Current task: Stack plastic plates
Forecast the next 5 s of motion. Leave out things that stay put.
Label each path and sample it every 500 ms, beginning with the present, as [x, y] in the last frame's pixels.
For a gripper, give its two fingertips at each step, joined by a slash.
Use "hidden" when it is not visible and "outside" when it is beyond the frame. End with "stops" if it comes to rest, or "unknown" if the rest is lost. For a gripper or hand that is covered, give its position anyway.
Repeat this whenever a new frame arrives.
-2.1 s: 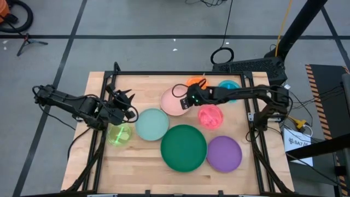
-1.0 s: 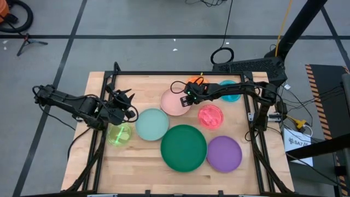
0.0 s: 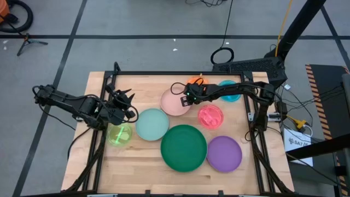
light pink plate: [176, 101] [175, 102] [172, 103] [173, 99] [180, 132] [183, 144] [184, 149] stops
robot's left gripper: [132, 89]/[135, 93] [132, 89]/[135, 93] [132, 89]/[135, 93] [132, 89]/[135, 93] [132, 89]/[135, 93] [132, 89]/[135, 93] [133, 90]/[136, 94] [142, 106]/[144, 110] [149, 120]/[149, 125] [149, 110]/[149, 114] [146, 109]/[147, 113]
robot's right gripper: [188, 101]/[192, 100] [185, 102]/[189, 101] [186, 99]/[186, 99] [185, 91]/[185, 91] [187, 113]/[187, 113] [189, 135]/[189, 134] [188, 130]/[189, 127] [189, 132]/[190, 127] [189, 130]/[188, 125] [191, 128]/[191, 122] [201, 120]/[201, 115]

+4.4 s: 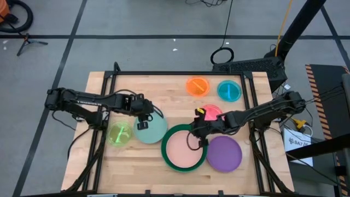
robot's right gripper: [189, 130]/[189, 124] [199, 121]/[200, 116] stops

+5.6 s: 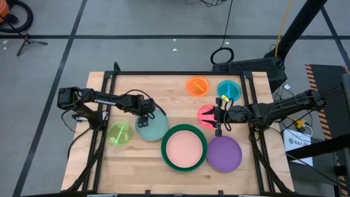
pale teal plate: [152, 125] [152, 125] [152, 125] [151, 124] [151, 123] [155, 117] [163, 114] [166, 104] [166, 102] [166, 102] [166, 106]
robot's left gripper: [145, 109]/[147, 117] [148, 108]/[149, 117] [147, 109]/[150, 117] [145, 108]/[146, 111] [146, 108]/[146, 108] [146, 101]/[147, 101] [154, 100]/[154, 100] [152, 91]/[152, 91] [152, 90]/[152, 91] [152, 91]/[152, 91] [152, 90]/[156, 94]
robot's right gripper: [202, 120]/[202, 115] [202, 120]/[202, 115] [202, 120]/[202, 115] [202, 120]/[202, 115] [202, 120]/[202, 114] [197, 117]/[198, 112] [189, 110]/[191, 105] [183, 106]/[188, 101] [178, 102]/[183, 98] [178, 99]/[180, 98] [178, 101]/[178, 100]

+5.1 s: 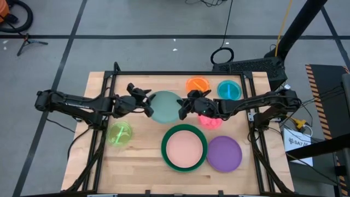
pale teal plate: [166, 107] [183, 129] [190, 144] [187, 145] [184, 149] stops
robot's left gripper: [152, 90]/[156, 95] [150, 91]/[153, 99] [148, 91]/[151, 99] [148, 91]/[151, 100] [148, 91]/[151, 100] [147, 92]/[150, 101] [147, 92]/[150, 101] [144, 95]/[147, 104] [143, 96]/[146, 104] [145, 95]/[148, 103] [146, 94]/[149, 103]
robot's right gripper: [177, 101]/[178, 101] [189, 115]/[189, 115] [195, 131]/[195, 131] [190, 129]/[192, 127] [188, 126]/[192, 124] [203, 113]/[208, 113] [217, 116]/[222, 114] [218, 135]/[221, 130] [222, 143]/[224, 137] [224, 137]/[225, 132] [223, 137]/[225, 132]

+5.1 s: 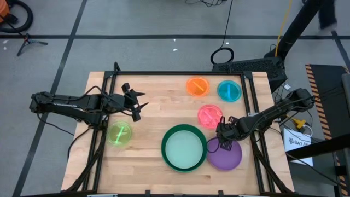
purple plate: [224, 153] [224, 154] [222, 149] [220, 144] [206, 143] [193, 143] [186, 145] [181, 149] stops
robot's left gripper: [146, 94]/[149, 103] [146, 94]/[149, 103] [149, 96]/[151, 104] [148, 96]/[152, 104] [149, 103]/[151, 112] [149, 107]/[151, 116] [149, 106]/[152, 115] [148, 111]/[151, 120] [143, 116]/[146, 123] [125, 126]/[130, 132] [126, 131]/[132, 137]
robot's right gripper: [223, 137]/[225, 132] [223, 137]/[224, 136] [228, 138]/[228, 137] [229, 128]/[229, 128] [217, 125]/[217, 125] [203, 126]/[203, 126] [197, 128]/[198, 126] [194, 121]/[196, 118] [189, 119]/[191, 115] [188, 108]/[190, 104] [189, 106]/[191, 103]

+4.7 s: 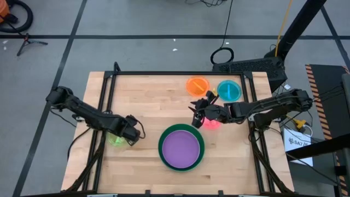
small translucent lime plate: [119, 134] [119, 134] [119, 134] [121, 134] [125, 133] [127, 133] stops
robot's left gripper: [126, 129]/[131, 134] [125, 133]/[130, 139] [125, 133]/[129, 139] [131, 133]/[135, 140] [135, 134]/[137, 142] [131, 143]/[132, 152] [132, 141]/[134, 150] [131, 139]/[133, 147] stops

